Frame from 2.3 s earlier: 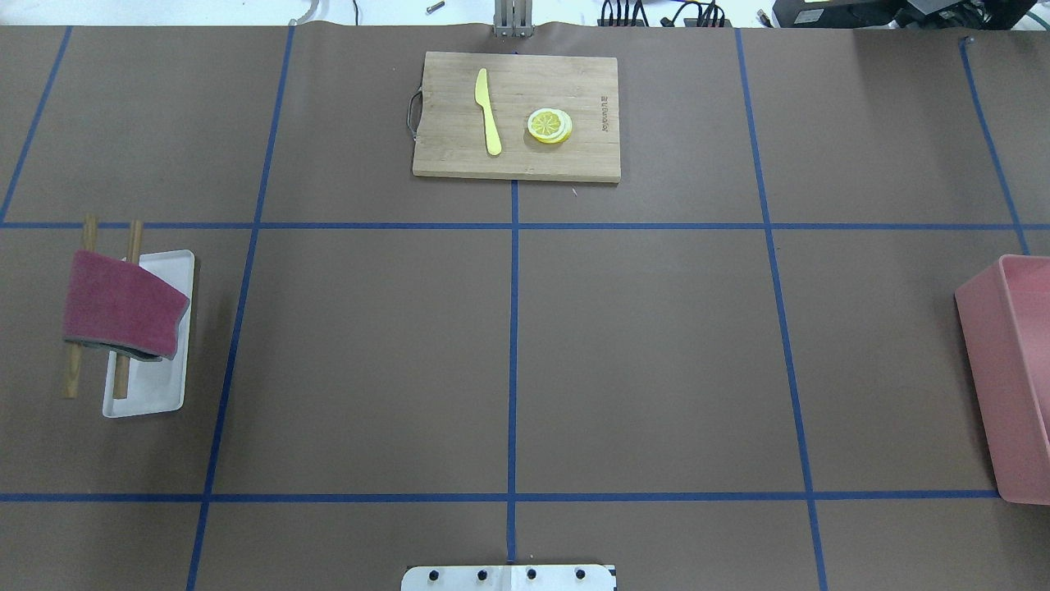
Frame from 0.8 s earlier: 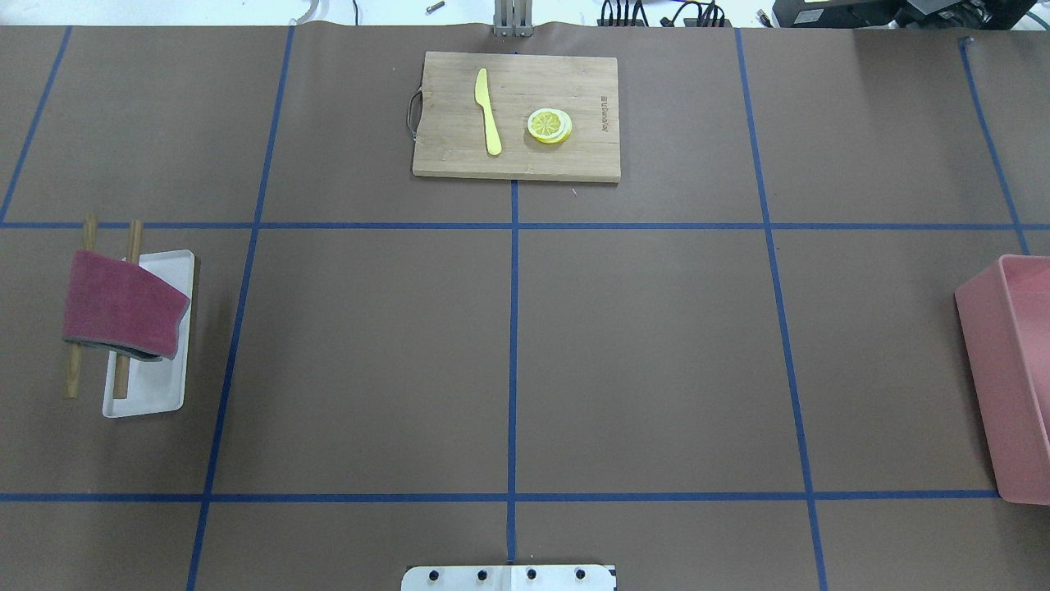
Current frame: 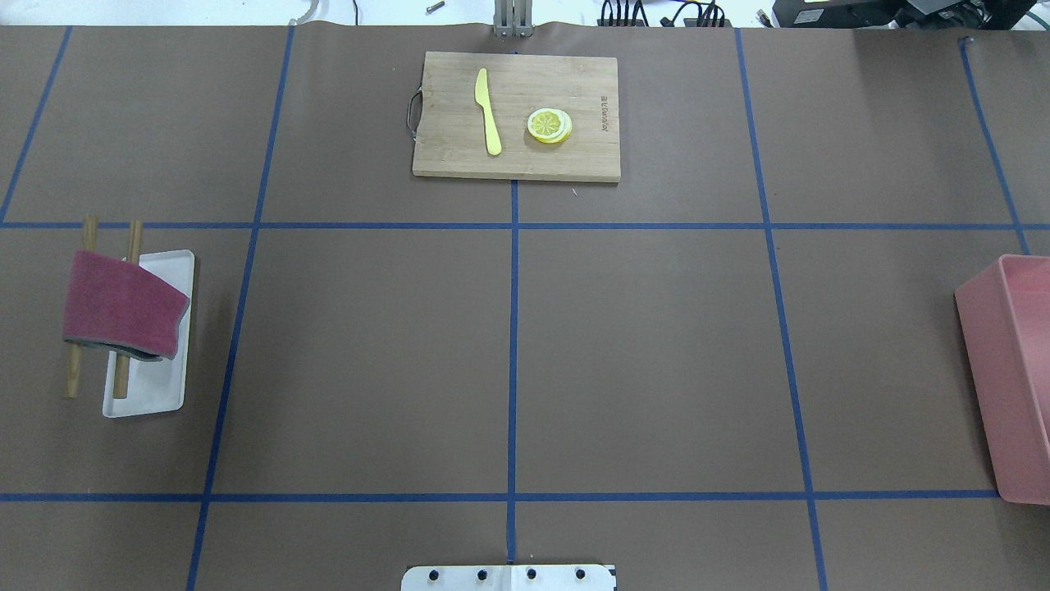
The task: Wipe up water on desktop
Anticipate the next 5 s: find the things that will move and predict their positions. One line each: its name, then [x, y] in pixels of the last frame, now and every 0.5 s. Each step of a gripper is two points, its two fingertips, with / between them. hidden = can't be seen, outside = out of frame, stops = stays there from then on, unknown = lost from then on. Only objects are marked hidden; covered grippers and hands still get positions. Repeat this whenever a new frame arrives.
robot's left gripper: outside outside outside outside outside/[47, 247] [29, 277]/[94, 270] [53, 283]/[95, 278] [57, 284]/[93, 280] [57, 284]/[93, 280] [59, 287]/[94, 283] [66, 288]/[95, 285]

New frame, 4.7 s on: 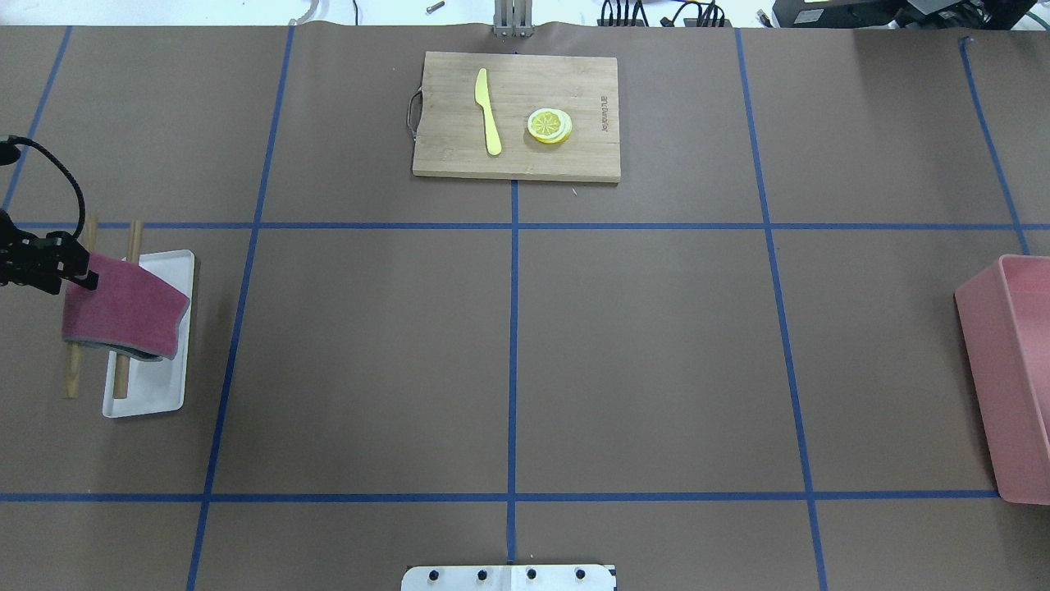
pink cloth with grey edge: [123, 305] [123, 303] [124, 301] [146, 286] [255, 250] [438, 227] [514, 228] [589, 230] [597, 232] [603, 238] [604, 240]
robot's left gripper: [61, 288]/[96, 284] [76, 287]/[88, 286] [85, 280]/[87, 279] [109, 266]/[111, 265] [276, 211]/[278, 210] [457, 196]/[460, 195] [558, 192]/[560, 190] [593, 198]/[595, 196] [595, 201]/[597, 199] [604, 207]/[605, 205] [606, 208]/[608, 206]
robot's right gripper: outside outside outside outside [982, 239]/[1030, 220] [807, 236]/[861, 221] [687, 259]/[745, 232] [623, 272]/[684, 234] [597, 274]/[657, 231] [596, 280]/[653, 238] [606, 275]/[635, 254]

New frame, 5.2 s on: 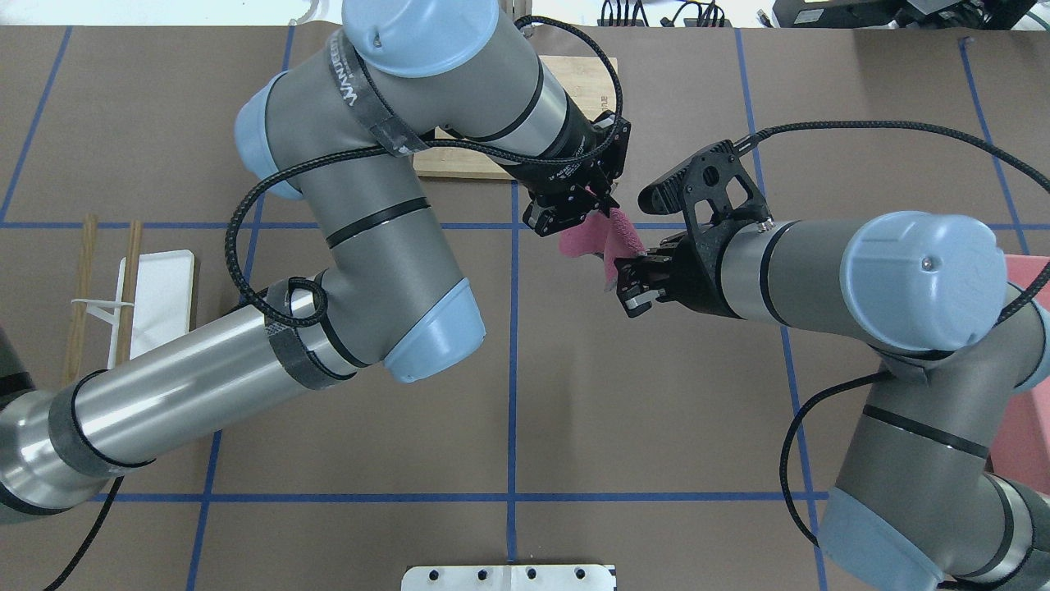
pink cloth with grey edge: [604, 241] [597, 277] [590, 314] [602, 345] [662, 357] [753, 343] [702, 357] [605, 381] [691, 354] [734, 357] [671, 378]
robot's left gripper: [607, 208]/[609, 206] [604, 209]/[608, 205] [481, 170]/[530, 107] [390, 137]/[438, 69] [340, 131]/[393, 71] [221, 106]/[278, 55] [132, 105]/[193, 68] [65, 109]/[128, 82] [11, 114]/[77, 94] stops
robot's right gripper: [616, 268]/[625, 262] [624, 268]/[626, 266] [610, 315]/[613, 314] [578, 372]/[580, 372] [683, 370]/[686, 370] [796, 352]/[799, 352] [658, 380]/[661, 380] [574, 384]/[577, 384] [731, 365]/[734, 365] [743, 370]/[746, 370] [611, 400]/[614, 400]

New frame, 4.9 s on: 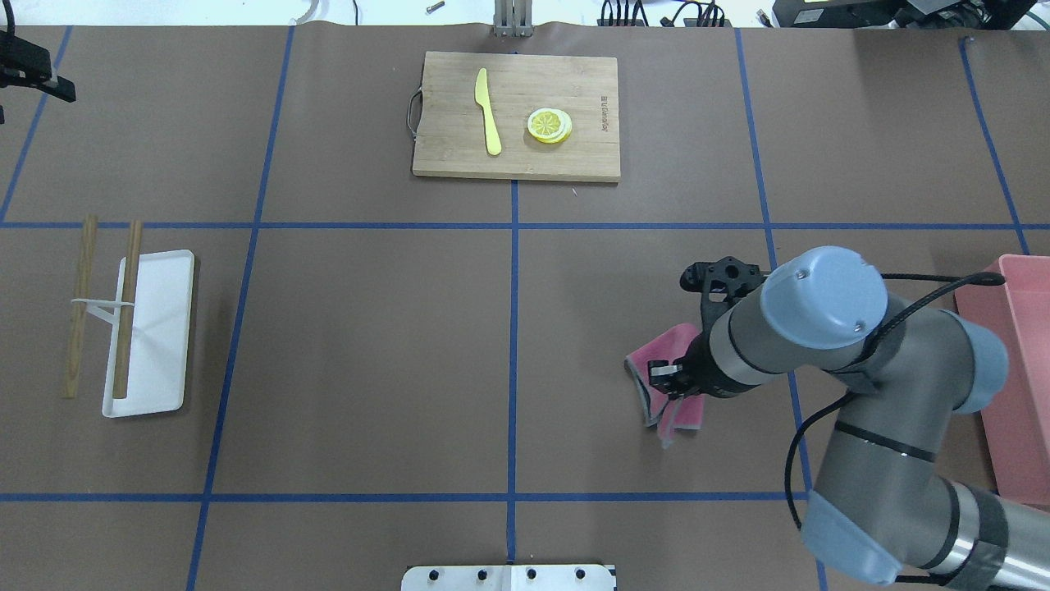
pink cloth with grey edge: [669, 379] [681, 369] [825, 344] [1009, 333] hidden [1043, 387] stops
robot's left gripper: [4, 114]/[70, 94] outside/[64, 100] outside/[29, 122] outside/[16, 132] outside/[16, 130] outside/[17, 129] outside outside outside outside outside
robot's right gripper: [623, 400]/[626, 400] [666, 383]/[669, 383] [840, 349]/[842, 349] outside outside outside outside outside outside stops

